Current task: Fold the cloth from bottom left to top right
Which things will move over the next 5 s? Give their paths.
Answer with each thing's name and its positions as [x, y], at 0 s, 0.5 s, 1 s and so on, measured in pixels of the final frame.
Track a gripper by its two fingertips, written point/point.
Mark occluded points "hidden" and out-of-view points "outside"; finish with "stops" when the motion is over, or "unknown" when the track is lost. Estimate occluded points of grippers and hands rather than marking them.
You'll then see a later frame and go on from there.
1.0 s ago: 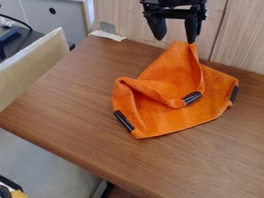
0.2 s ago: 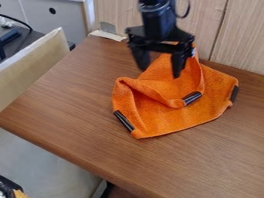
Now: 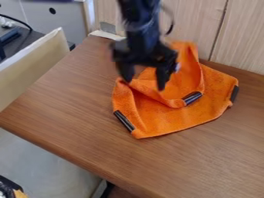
orange cloth: [174, 94] [174, 94] [174, 94] [172, 95] [170, 95] [165, 95] [166, 91] [171, 87] [174, 87] [176, 87] [176, 87]
black robot gripper: [128, 82]/[161, 91] [109, 110]/[141, 114] [106, 131]/[136, 132] [106, 128]/[127, 129] [107, 125]/[119, 125] [101, 114]/[110, 114] [115, 81]/[123, 81] [144, 55]/[152, 55] [168, 66]/[176, 66] [175, 72]/[182, 74] [175, 73]/[187, 75]

